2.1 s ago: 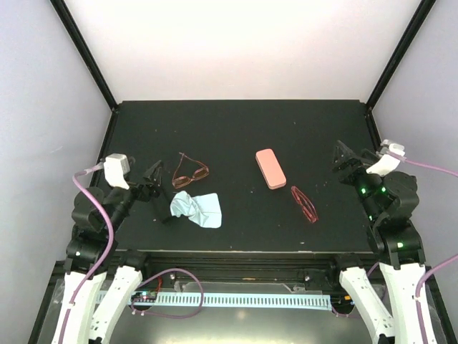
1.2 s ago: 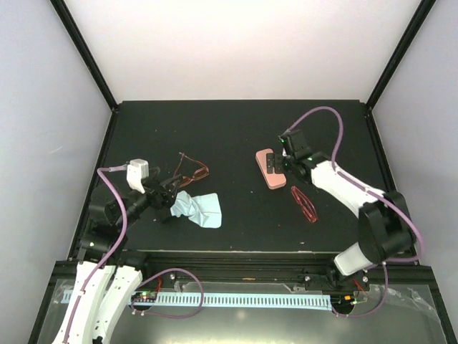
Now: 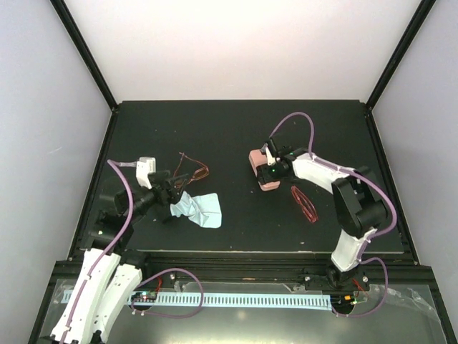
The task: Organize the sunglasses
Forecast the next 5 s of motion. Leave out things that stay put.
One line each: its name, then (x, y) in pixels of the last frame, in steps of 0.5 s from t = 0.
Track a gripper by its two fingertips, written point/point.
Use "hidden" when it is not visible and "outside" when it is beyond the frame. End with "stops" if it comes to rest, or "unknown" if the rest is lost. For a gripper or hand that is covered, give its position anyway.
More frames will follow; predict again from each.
pink glasses case: (264, 170) (241, 162) (223, 164) (227, 163) (227, 161) (234, 171) (245, 176) (244, 177) (244, 177) (247, 172) (252, 166)
robot's left gripper: (170, 172)/(189, 176) (194, 178)/(206, 173) (209, 175)/(219, 171) (212, 173)/(219, 170) (206, 175)/(214, 172) (197, 175)/(210, 171) (196, 179)/(209, 176) (193, 181)/(207, 178) (181, 178)/(197, 175) (181, 180)/(197, 177) (183, 181)/(198, 178)
robot's right gripper: (259, 178)/(275, 174) (234, 168)/(245, 169) (220, 173)/(229, 174) (226, 170)/(235, 174) (229, 167)/(238, 169) (233, 175)/(244, 179) (242, 174)/(257, 180) (245, 169)/(266, 171) (217, 182)/(229, 179) (219, 198)/(231, 196) (242, 188)/(255, 186)

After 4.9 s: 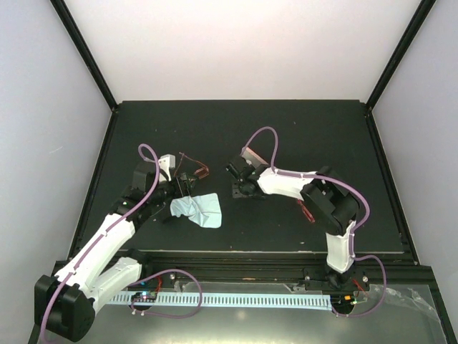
light blue cleaning cloth: (205, 211) (205, 211) (205, 211) (205, 211) (209, 211) (213, 212) (213, 212) (220, 216) (239, 221) stops
robot's left gripper: (182, 181)/(198, 178) (183, 181)/(198, 178) (182, 181)/(198, 178) (179, 181)/(196, 178) (183, 184)/(198, 181) (190, 195)/(205, 193) (187, 194)/(202, 191) (186, 194)/(202, 191) (197, 202)/(211, 200) (210, 205)/(222, 204) (214, 209)/(225, 208)
robot's right gripper: (236, 191)/(248, 189) (246, 180)/(262, 179) (223, 198)/(237, 194) (214, 212)/(221, 209) (234, 212)/(234, 212) (239, 214)/(248, 211) (224, 223)/(233, 219) (235, 220)/(235, 220) (253, 229)/(261, 226) (251, 206)/(260, 204) (251, 205)/(254, 204)

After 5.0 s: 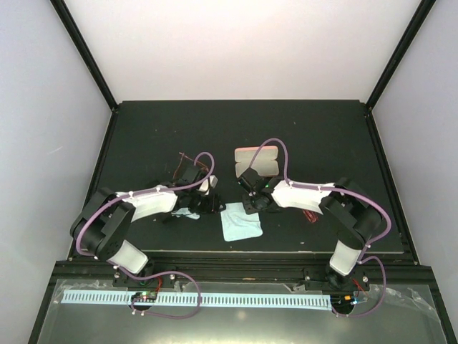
light blue cleaning cloth: (240, 221) (244, 217) (245, 216) (245, 216) (245, 216) (245, 216) (245, 216) (245, 215) (244, 213) (245, 215) (245, 217)
robot's left gripper: (214, 209)/(226, 208) (217, 205)/(227, 204) (223, 200)/(230, 200) (227, 200)/(233, 199) (230, 201)/(231, 200) (229, 202)/(229, 202) (229, 202)/(229, 202) (229, 201)/(229, 201) (229, 196)/(230, 196) (229, 205)/(230, 205) (232, 207)/(232, 207)
robot's right gripper: (252, 205)/(253, 204) (255, 199)/(259, 198) (257, 195)/(264, 194) (253, 197)/(260, 196) (256, 197)/(256, 197) (256, 192)/(259, 192) (254, 196)/(260, 195) (256, 195)/(256, 195) (256, 189)/(256, 189) (258, 197)/(258, 197) (261, 202)/(261, 202)

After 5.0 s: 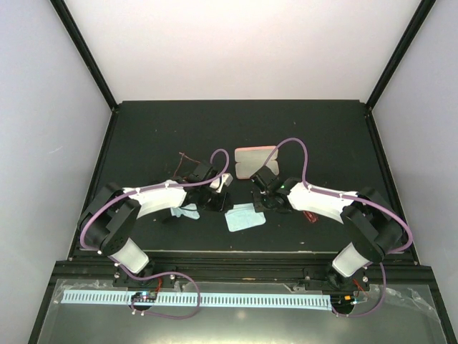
robot's left gripper: (232, 207)/(232, 207) (231, 210)/(232, 210) (231, 212)/(232, 212) (231, 215)/(236, 215) (233, 221)/(238, 222) (235, 221)/(237, 221) (234, 224)/(236, 224) (229, 223)/(230, 223) (233, 215)/(234, 215) (229, 214)/(230, 214) (224, 209)/(230, 210)
robot's right gripper: (261, 203)/(261, 203) (261, 204)/(261, 204) (261, 206)/(261, 206) (259, 209)/(262, 209) (260, 211)/(266, 210) (253, 209)/(258, 208) (252, 217)/(257, 216) (257, 214)/(262, 213) (243, 211)/(247, 211) (258, 204)/(266, 203) (259, 209)/(270, 206)

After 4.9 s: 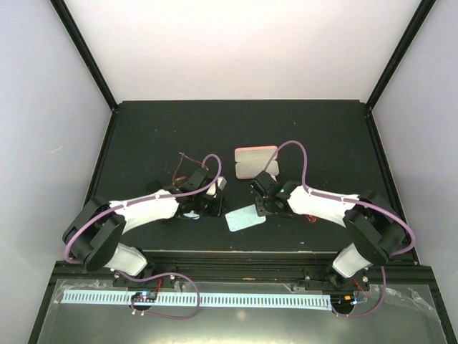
light blue cleaning cloth: (245, 218) (244, 219) (243, 221) (243, 221) (245, 212) (254, 185) (257, 169) stops
robot's left gripper: (225, 210)/(230, 210) (221, 213)/(227, 213) (221, 221)/(229, 221) (228, 221)/(230, 221) (231, 214)/(232, 214) (242, 184)/(243, 184) (248, 166)/(248, 166) (245, 168)/(245, 168) stops
robot's right gripper: (260, 207)/(271, 205) (260, 213)/(263, 212) (260, 221)/(260, 221) (260, 220)/(260, 220) (261, 214)/(261, 214) (269, 180)/(269, 180) (276, 163)/(276, 163) (272, 162)/(272, 162) (273, 165)/(273, 165) (270, 162)/(274, 162) (266, 168)/(269, 168)

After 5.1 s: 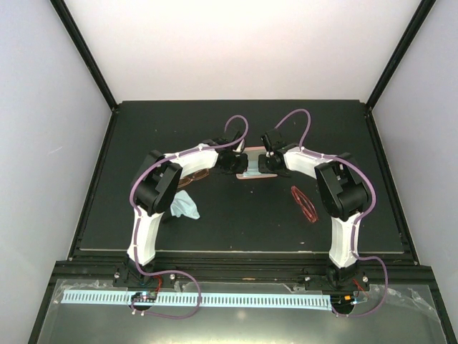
red sunglasses: (304, 204) (304, 204) (304, 204) (304, 204) (304, 204) (304, 204) (298, 197) (275, 171) (261, 168) (262, 166) (269, 156)
robot's left gripper: (243, 170)/(245, 170) (241, 162)/(245, 162) (245, 172)/(248, 171) (238, 167)/(247, 167) (225, 189)/(234, 189) (221, 198)/(230, 198) (221, 198)/(230, 198) (220, 188)/(230, 188) (242, 170)/(249, 170) (262, 174)/(265, 176) (229, 161)/(239, 158)
robot's right gripper: (266, 167)/(269, 167) (266, 167)/(269, 167) (266, 167)/(270, 168) (271, 165)/(280, 166) (294, 190)/(307, 192) (297, 204)/(304, 204) (299, 198)/(301, 199) (278, 174)/(279, 174) (263, 170)/(263, 169) (262, 169)/(262, 169) (270, 159)/(270, 159)

